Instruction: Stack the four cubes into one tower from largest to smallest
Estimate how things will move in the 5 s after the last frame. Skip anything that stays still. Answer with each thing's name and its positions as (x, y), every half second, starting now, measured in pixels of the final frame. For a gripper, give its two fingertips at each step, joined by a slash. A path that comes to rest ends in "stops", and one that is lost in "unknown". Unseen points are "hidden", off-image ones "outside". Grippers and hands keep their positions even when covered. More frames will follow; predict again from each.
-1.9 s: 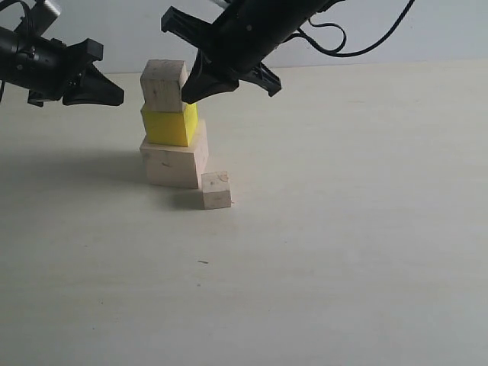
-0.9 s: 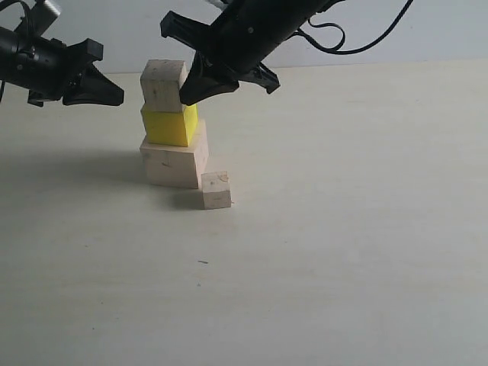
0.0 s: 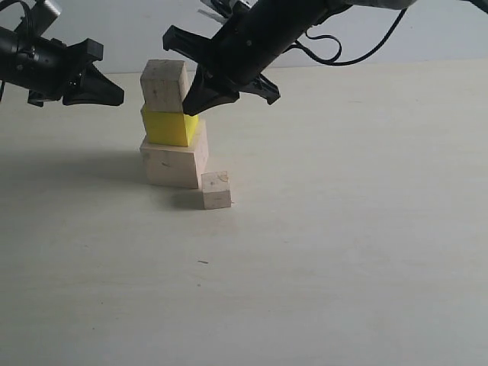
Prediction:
large wooden cube: (175, 155) (175, 155) (175, 155) (175, 155) (175, 155) (178, 154) (182, 154) stops
yellow cube: (169, 118) (169, 118) (169, 118) (169, 118) (169, 118) (173, 118) (177, 118) stops
medium wooden cube: (165, 86) (163, 86) (163, 86) (162, 86) (162, 86) (167, 86) (171, 87) stops
robot's left gripper: (124, 99)/(125, 99) (124, 99)/(125, 99) (124, 99)/(125, 99) (122, 103)/(123, 103) (125, 134)/(125, 134) (147, 148)/(148, 148) (151, 148)/(151, 147) (154, 142)/(154, 142) (155, 137)/(155, 137) stops
robot's right gripper: (186, 111)/(186, 111) (185, 108)/(185, 108) (184, 109)/(185, 109) (190, 111)/(191, 111) (235, 62)/(236, 62) outside outside outside stops

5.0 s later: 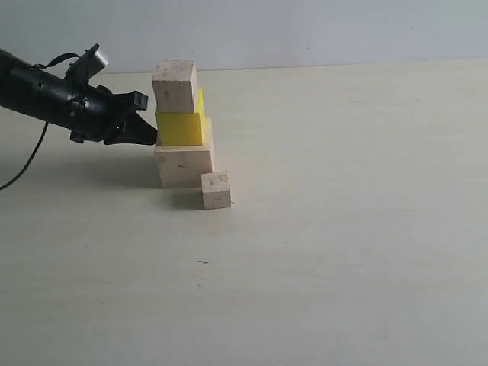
large wooden cube: (185, 154) (199, 155) (206, 155) (209, 156) (211, 156) (214, 157) (218, 157) stops
yellow cube: (180, 118) (196, 119) (203, 120) (206, 120) (208, 120) (211, 121) (215, 121) stops
medium wooden cube: (175, 87) (192, 88) (200, 89) (203, 89) (205, 89) (208, 89) (212, 90) (217, 90) stops
robot's left gripper: (158, 139)/(159, 138) (176, 142)/(176, 142) (178, 142)/(179, 142) (182, 143)/(183, 143) (184, 144)/(184, 144) (194, 147)/(194, 147) (193, 146)/(194, 146) (157, 133)/(157, 133) (135, 128)/(136, 128) (168, 136)/(168, 136) (220, 195)/(221, 195)
robot's right gripper: outside outside outside outside outside outside outside outside outside (446, 77)/(446, 77) (452, 95)/(452, 95)

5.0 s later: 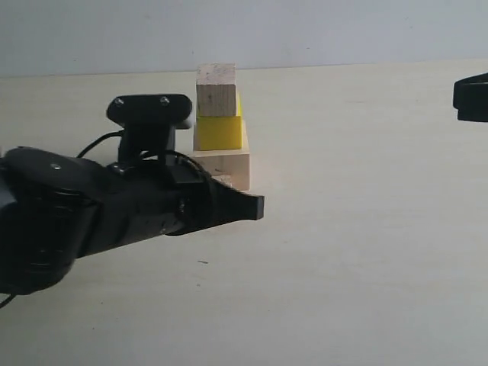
robot's left gripper: (220, 195)/(221, 195) (212, 213)/(247, 216) (192, 233)/(243, 232) (207, 225)/(257, 224) (200, 216)/(249, 215) (214, 208)/(244, 208) (230, 206)/(231, 206) (210, 224)/(258, 226) (211, 229)/(260, 231) (204, 212)/(252, 212) (206, 207)/(248, 207)
robot's right gripper: (452, 95)/(452, 95) (456, 120)/(457, 120) stops

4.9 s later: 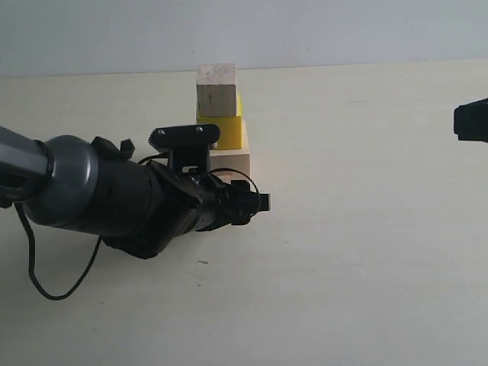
small wooden cube: (218, 194) hidden (226, 194) (228, 124) (207, 79) hidden hidden (179, 0) (199, 6) (209, 18) (213, 31)
robot's left gripper: (202, 206)/(249, 204) (219, 204)/(251, 203) (217, 208)/(251, 207) (209, 144)/(251, 136) (182, 95)/(224, 86) outside outside outside outside/(197, 11) (179, 7)/(201, 14) (192, 27)/(211, 38)

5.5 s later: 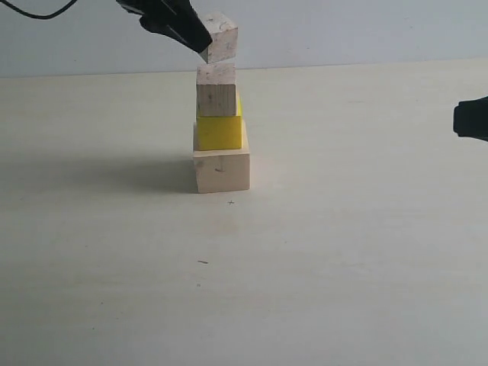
small wooden cube: (217, 37) (221, 40) (210, 47) hidden hidden (195, 0) (196, 18) (203, 42) (212, 51) (214, 57) (215, 51)
robot's left gripper: (196, 26)/(208, 45) (201, 29)/(211, 49) (192, 32)/(198, 56) (207, 4)/(216, 26) outside outside/(191, 1) (176, 12)/(183, 29) (187, 31)/(192, 49) (205, 38)/(210, 57) (198, 47)/(203, 67) (199, 40)/(206, 59)
robot's right gripper: (452, 121)/(453, 121) (452, 121)/(453, 121) (452, 121)/(453, 121) (452, 121)/(453, 121) (452, 121)/(453, 121) (447, 125)/(448, 125) (446, 126)/(446, 126) (442, 128)/(442, 128) (440, 129)/(441, 129) (439, 124)/(439, 124) (439, 124)/(439, 124)

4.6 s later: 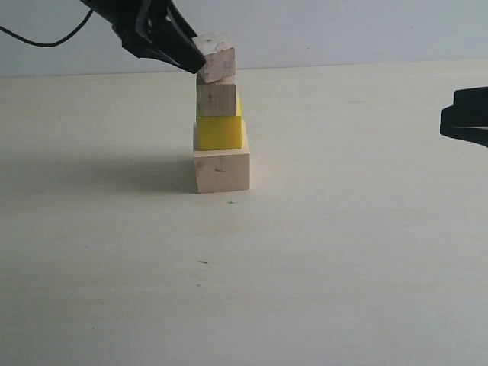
robot's left gripper: (198, 47)/(203, 66) (199, 40)/(206, 59) (199, 40)/(207, 59) (191, 28)/(201, 52) (142, 12)/(142, 13) (169, 53)/(169, 53) (176, 47)/(176, 47) (180, 49)/(180, 49) (174, 56)/(174, 56) (175, 60)/(175, 60) (175, 60)/(175, 60)
robot's right gripper: (439, 124)/(439, 124) (439, 124)/(439, 124) (439, 124)/(439, 124) (439, 124)/(439, 124) (424, 130)/(424, 130) (353, 85)/(353, 85) (307, 69)/(307, 69) (264, 66)/(264, 66) (249, 53)/(249, 54) (242, 60)/(242, 60) (233, 61)/(233, 61)

